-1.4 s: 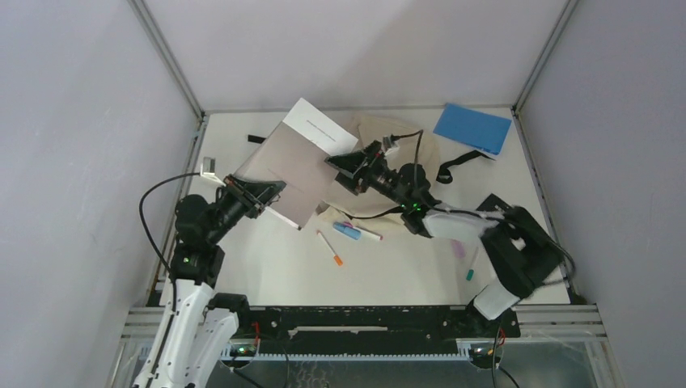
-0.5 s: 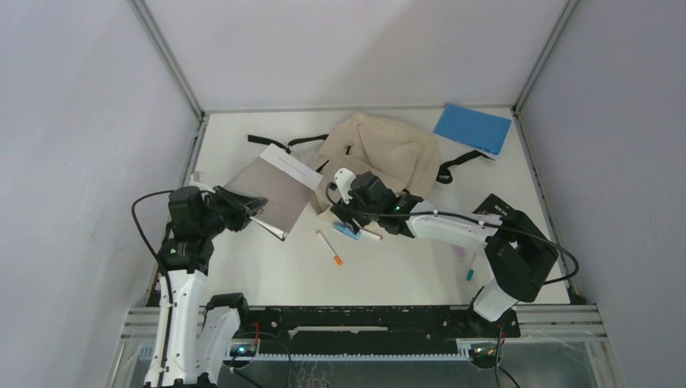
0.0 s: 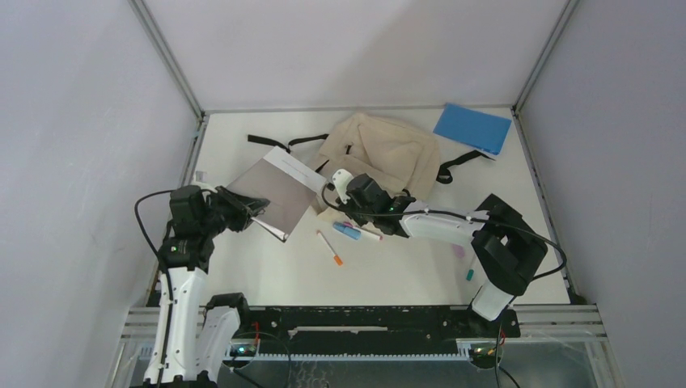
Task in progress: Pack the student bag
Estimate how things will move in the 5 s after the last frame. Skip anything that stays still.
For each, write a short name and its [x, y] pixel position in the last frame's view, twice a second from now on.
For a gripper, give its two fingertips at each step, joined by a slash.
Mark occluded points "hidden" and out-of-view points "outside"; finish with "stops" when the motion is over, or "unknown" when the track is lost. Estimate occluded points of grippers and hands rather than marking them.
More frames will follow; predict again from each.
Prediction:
grey and white book: [273, 194] [277, 190] [280, 186] [293, 190] [309, 194] [322, 186] [335, 179] [344, 176] [343, 180] stops
beige backpack: [375, 169] [373, 170] [372, 170] [367, 170] [362, 172] [359, 175] [356, 178] [353, 180] stops
robot's left gripper: [265, 203]/[266, 202] [266, 203]/[267, 202] [266, 199]/[266, 198] [277, 205]/[278, 203] [298, 208]/[299, 207] [312, 187]/[312, 186] [333, 164]/[333, 163] [338, 180]/[341, 159] [332, 187]/[341, 166] [322, 197]/[335, 177] [296, 200]/[309, 180]
robot's right gripper: [352, 210]/[355, 206] [350, 214]/[359, 204] [359, 181]/[359, 181] [369, 148]/[369, 148] [355, 144]/[355, 144] [340, 147]/[340, 147] [336, 151]/[336, 151] [339, 152]/[339, 152] [345, 147]/[345, 147] [352, 143]/[352, 143] [352, 145]/[352, 145]

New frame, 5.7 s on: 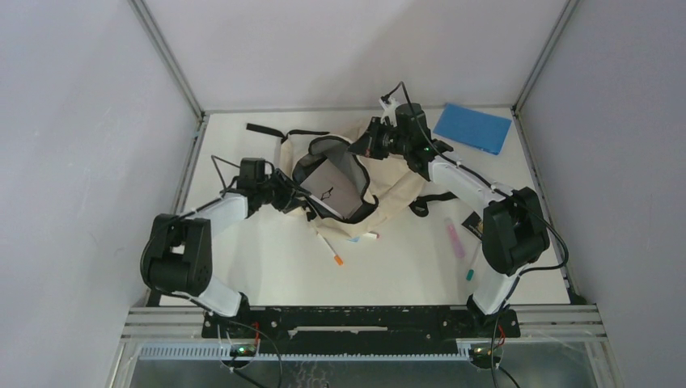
robot's left gripper: [304, 201]/[309, 193] [319, 190]/[324, 183] [322, 183]/[334, 169] [292, 172]/[308, 159] [284, 174]/[302, 166] [294, 178]/[312, 172] [298, 180]/[316, 175] [301, 180]/[319, 174] [304, 181]/[322, 175] stops
robot's right gripper: [348, 150]/[348, 150] [347, 150]/[347, 150] [341, 156]/[353, 158] [431, 118]/[452, 132] [471, 138]/[491, 154] [479, 142]/[488, 165] [481, 136]/[483, 160] [483, 133]/[481, 154] [486, 131]/[483, 149] stops

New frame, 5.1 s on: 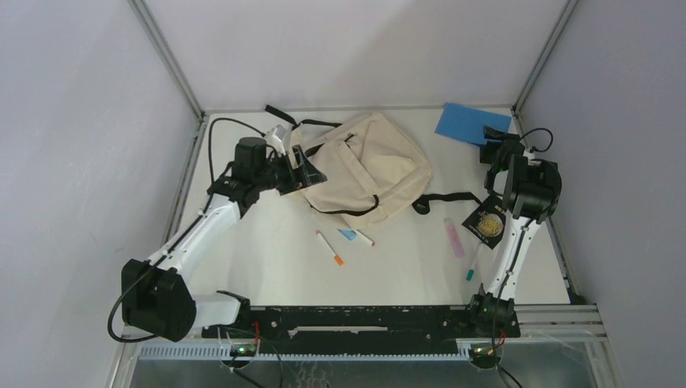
blue book: [474, 125] [471, 128] [469, 126] [445, 99] [367, 110] [346, 138] [344, 161] [344, 170] [304, 154] [264, 145] [250, 157]
robot's left gripper: [308, 184]/[325, 178] [309, 186]/[326, 180] [307, 182]/[325, 176] [277, 166]/[295, 159] [288, 154]/[300, 141] [311, 162]/[321, 143] [315, 160]/[324, 138] [324, 162]/[330, 150] [303, 152]/[305, 149] [247, 148]/[249, 146] [223, 162]/[225, 159]
robot's right gripper: [488, 128]/[485, 142] [484, 135]/[484, 135] [490, 136]/[490, 136] [447, 88]/[447, 88] [382, 146]/[382, 146] [363, 161]/[363, 161] [350, 173]/[350, 173] [340, 184]/[340, 184] [342, 196]/[361, 176] [340, 193]/[360, 176] [308, 212]/[324, 192]

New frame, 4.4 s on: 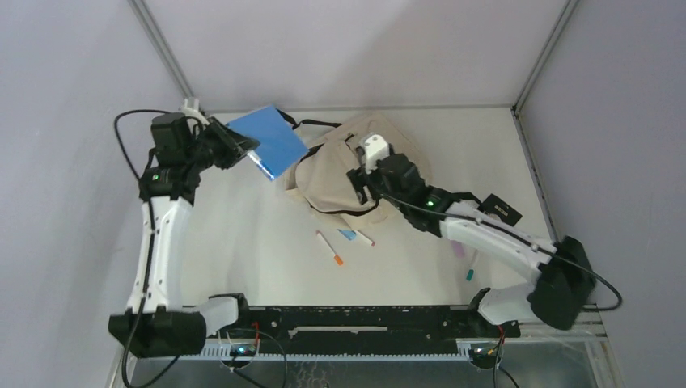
blue book: [267, 143] [253, 154] [240, 166] [253, 170] [284, 171] [315, 174] [344, 177] hidden hidden hidden hidden
robot's left gripper: [255, 144]/[257, 142] [223, 159]/[225, 157] [230, 170]/[232, 167] [241, 172]/[243, 169] [274, 171]/[275, 169] [315, 172]/[316, 170] [338, 175]/[347, 160] [328, 188]/[345, 170] [296, 188]/[315, 170] [330, 167]/[356, 166] [371, 197]/[395, 202]
robot's right gripper: [353, 183]/[375, 168] [310, 212]/[326, 192] [314, 202]/[325, 190] [331, 165]/[331, 165] [345, 146]/[345, 146] [344, 146]/[344, 146] [340, 149]/[340, 149] [344, 148]/[344, 148] [332, 145]/[354, 145] [480, 167]/[499, 186] [494, 217]/[508, 240]

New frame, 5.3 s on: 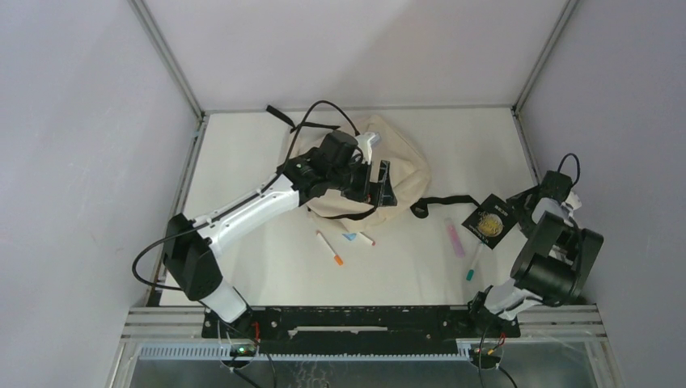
black book with gold emblem: [491, 221] [487, 221] [477, 219] [472, 219] [463, 223] [446, 229] stops
pink highlighter: [456, 238] [456, 238] [456, 238] [456, 238] [445, 239] [421, 241] [408, 242] stops
robot's left gripper: [371, 196]/[395, 202] [371, 196]/[396, 201] [367, 195]/[392, 201] [361, 196]/[386, 201] [357, 196]/[382, 201] [354, 193]/[380, 198] [361, 195]/[386, 200] [409, 221]/[432, 226] [415, 226]/[438, 230] [425, 229]/[445, 229] [430, 226]/[442, 224]
robot's right gripper: [511, 208]/[522, 229] [499, 199]/[512, 214] [477, 191]/[496, 206] [456, 209]/[475, 219] [438, 232]/[452, 237] [404, 238]/[416, 239] [431, 212]/[450, 220] [453, 231]/[466, 244] [449, 223]/[460, 235] [447, 221]/[456, 233] [445, 221]/[454, 232]

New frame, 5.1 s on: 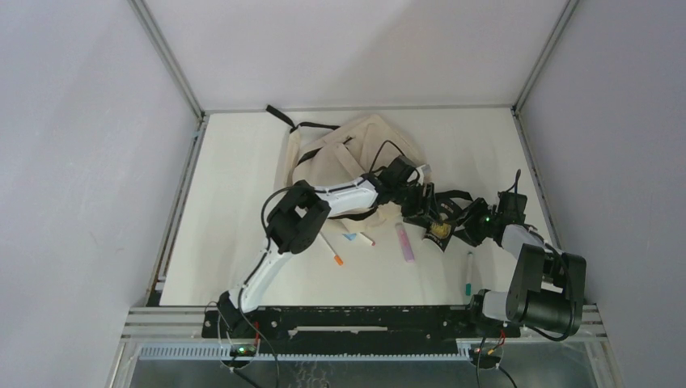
black book with gold emblem: [443, 225] [434, 226] [435, 225] [435, 225] [438, 215] [446, 191] [430, 181] [433, 170] [410, 183] [365, 221] [353, 233]
robot's left gripper: [430, 227]/[443, 224] [434, 218]/[445, 212] [432, 214]/[443, 208] [425, 221]/[434, 218] [432, 227]/[432, 227] [438, 202]/[438, 202] [435, 183]/[435, 183] [422, 184]/[422, 184] [368, 175]/[377, 170] [320, 191]/[332, 204] [330, 209]/[336, 217]
robot's right gripper: [445, 221]/[453, 232] [442, 218]/[452, 234] [441, 219]/[450, 234] [440, 220]/[449, 235] [441, 220]/[450, 235] [463, 184]/[472, 202] [442, 181]/[448, 192] [438, 174]/[439, 178] [414, 186]/[414, 186] [371, 225]/[371, 225] [364, 235]/[364, 235]

